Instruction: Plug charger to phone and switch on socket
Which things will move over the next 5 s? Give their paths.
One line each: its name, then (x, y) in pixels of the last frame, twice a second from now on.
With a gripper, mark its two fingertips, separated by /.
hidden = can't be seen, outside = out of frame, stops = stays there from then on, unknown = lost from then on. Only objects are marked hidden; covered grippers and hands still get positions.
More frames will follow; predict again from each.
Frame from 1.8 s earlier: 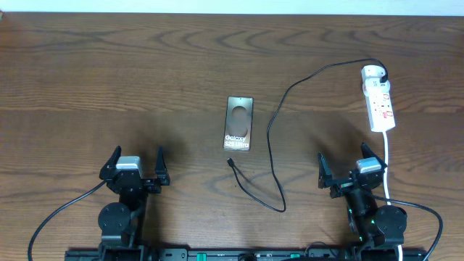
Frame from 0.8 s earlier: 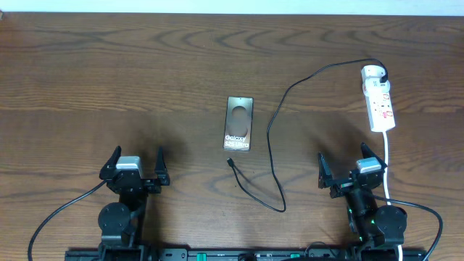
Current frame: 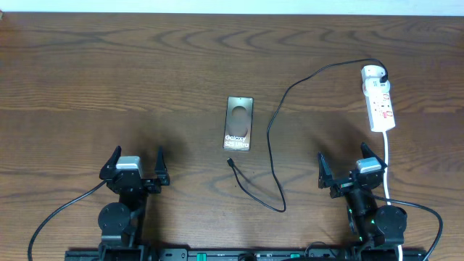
robot's left gripper: (118, 150)/(157, 151) (117, 149)/(157, 150) (111, 150)/(153, 149) (120, 104)/(163, 99) (152, 103)/(188, 96) (186, 119)/(219, 116) (210, 119)/(243, 123) (219, 121)/(251, 124) (225, 128)/(256, 131) (223, 129)/(255, 130) (227, 129)/(251, 130)

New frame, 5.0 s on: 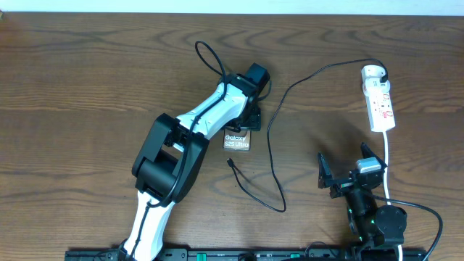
Galaxy smartphone: (239, 123) (232, 120) (235, 104) (251, 94) (256, 93) (252, 90) (250, 89) (249, 88) (253, 79) (265, 54) (260, 54)
robot's left gripper: (227, 129)/(251, 130) (220, 126)/(245, 125) (226, 109)/(250, 106) (246, 98)/(269, 93) (247, 99)/(270, 94) (243, 97)/(266, 91) (242, 96)/(265, 90) (242, 96)/(265, 90) (242, 92)/(268, 85) (260, 55)/(269, 54) (270, 63)/(273, 64)
robot's right gripper: (320, 154)/(358, 145) (320, 154)/(358, 145) (320, 151)/(357, 141) (309, 106)/(342, 99) (270, 111)/(288, 109) (251, 103)/(267, 104) (250, 101)/(256, 102) (254, 101)/(255, 101) (256, 95)/(256, 95) (266, 76)/(266, 76) (262, 79)/(262, 79)

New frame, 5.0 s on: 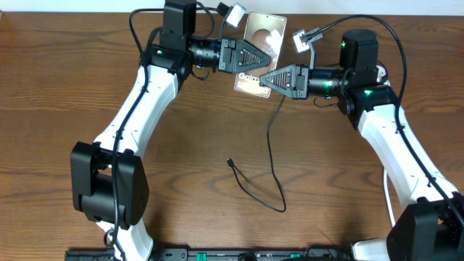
Galaxy smartphone: (260, 54) (259, 59) (262, 67) (215, 77) (190, 87) (189, 87) (189, 87) (188, 87) (188, 86) (185, 78) (182, 65)
robot's left gripper: (270, 63)/(273, 64) (273, 68)/(273, 68) (274, 73)/(275, 73) (222, 81)/(223, 80) (197, 91)/(198, 90) (197, 91)/(198, 90) (197, 91)/(198, 90) (195, 91)/(196, 91) (195, 89)/(196, 89) (195, 89)/(196, 89) (189, 81)/(190, 80)
robot's right gripper: (262, 79)/(262, 79) (260, 86)/(260, 86) (259, 97)/(264, 97) (240, 128)/(253, 122) (223, 172)/(238, 159) (217, 176)/(230, 159) (228, 183)/(239, 168) (231, 176)/(238, 166) (230, 171)/(234, 166) (233, 171)/(236, 167) (236, 163)/(236, 163)

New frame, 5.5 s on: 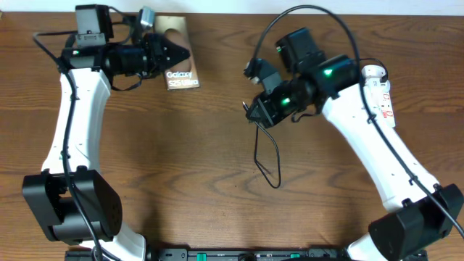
Galaxy smartphone: (178, 53) (179, 57) (180, 61) (181, 65) stops
black charger cable: (260, 118) (262, 122) (264, 125) (266, 128) stops
robot's left gripper: (189, 54)/(190, 53) (196, 58)/(196, 58) (190, 65)/(191, 65) stops
robot's right gripper: (249, 116)/(249, 116) (254, 133)/(254, 133) (241, 168)/(241, 168) (240, 173)/(249, 162) (241, 170)/(257, 150) (246, 167)/(265, 145) (265, 172)/(281, 154) (279, 156)/(299, 143) (292, 160)/(308, 153) (297, 154)/(304, 151) (296, 147)/(301, 145)

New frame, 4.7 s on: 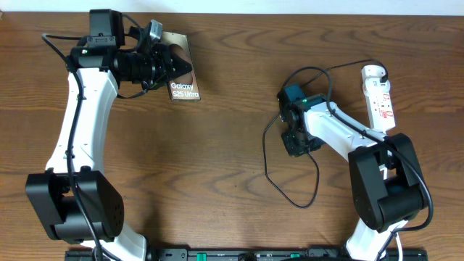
Galaxy smartphone: (181, 66) (181, 66) (181, 62) (189, 57) (209, 61) (229, 65) (249, 94) (249, 94) (249, 91) (232, 93) (225, 96)
black charger cable: (266, 128) (266, 128) (265, 129) (264, 128) (262, 123) (260, 118) (257, 116) (248, 113) stops
robot's left gripper: (189, 68)/(190, 68) (189, 68)/(190, 68) (189, 69)/(190, 68) (195, 53)/(195, 52) (220, 52)/(220, 52) (243, 69)/(243, 69) (259, 100)/(261, 100) (260, 98)/(261, 98) (257, 96)/(258, 96) (235, 96)/(236, 96) (231, 99)/(232, 99)
robot's right gripper: (297, 151)/(305, 148) (295, 146)/(301, 144) (297, 146)/(297, 146) (295, 127)/(295, 127) (277, 122)/(277, 122) (277, 116)/(277, 116) (259, 106)/(259, 106) (252, 109)/(254, 106) (254, 110)/(259, 107) (298, 114)/(324, 116) (295, 161)/(311, 167)

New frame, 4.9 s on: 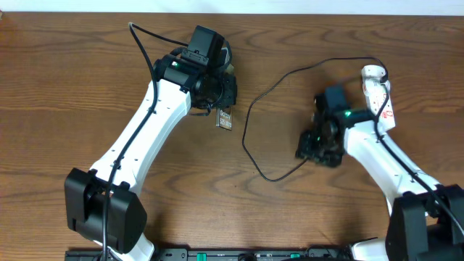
Galaxy smartphone: (225, 96) (225, 96) (224, 97) (224, 97) (233, 91) (245, 86) (257, 90) (263, 95) (258, 92) (249, 86) (246, 86)
robot's left gripper: (231, 99)/(232, 99) (230, 100)/(231, 100) (230, 101)/(231, 101) (229, 101)/(231, 101) (230, 101)/(231, 101) (256, 88)/(258, 88) (267, 95)/(268, 95) (276, 103)/(277, 103) (269, 97)/(270, 97) (259, 91)/(261, 91) (258, 91)/(259, 91)
robot's right gripper: (297, 154)/(314, 160) (305, 156)/(308, 157) (307, 138)/(321, 143) (315, 135)/(317, 136) (314, 132)/(314, 132) (295, 114)/(295, 114) (285, 116)/(285, 116) (268, 124)/(268, 124) (266, 121)/(269, 117) (272, 116)/(287, 113) (284, 116)/(309, 112)

